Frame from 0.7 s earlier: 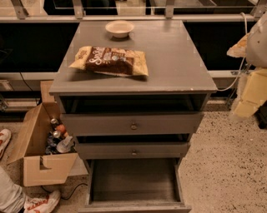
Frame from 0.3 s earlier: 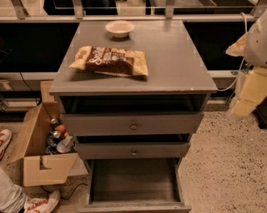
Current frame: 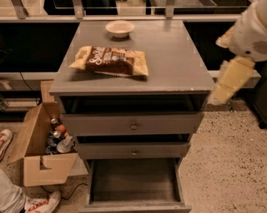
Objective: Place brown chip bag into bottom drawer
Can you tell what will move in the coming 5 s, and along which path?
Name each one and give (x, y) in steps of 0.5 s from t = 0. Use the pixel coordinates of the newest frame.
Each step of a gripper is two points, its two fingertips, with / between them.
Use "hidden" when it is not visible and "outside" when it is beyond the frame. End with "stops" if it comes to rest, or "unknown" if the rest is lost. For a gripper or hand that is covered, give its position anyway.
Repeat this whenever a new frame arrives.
brown chip bag: (111, 62) (111, 62) (111, 62) (111, 62) (111, 62) (111, 62) (111, 62) (116, 61) (121, 60) (134, 64) (148, 75)
robot gripper with yellow fingers: (214, 102)/(217, 42) (199, 90)/(207, 39) (175, 82)/(186, 33) (147, 77)/(158, 30) (119, 74)/(130, 33) (109, 75)/(120, 39) (105, 77)/(115, 45) (116, 67)/(123, 48) (126, 58)/(131, 51) (142, 62)/(148, 54) (156, 72)/(163, 63)

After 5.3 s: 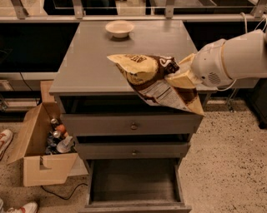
brown chip bag: (157, 82) (162, 104) (164, 137) (163, 162) (161, 166) (157, 178) (148, 186) (144, 184) (140, 183) (136, 183) (133, 187)
robot gripper with yellow fingers: (166, 79)/(174, 69) (172, 101)/(180, 90) (172, 134)/(180, 125) (170, 160)/(176, 151) (168, 164)/(174, 155) (164, 177)/(170, 168) (156, 187)/(161, 178) (150, 185)/(156, 178) (145, 183)/(151, 177) (142, 183)/(147, 177) (140, 185)/(147, 176)

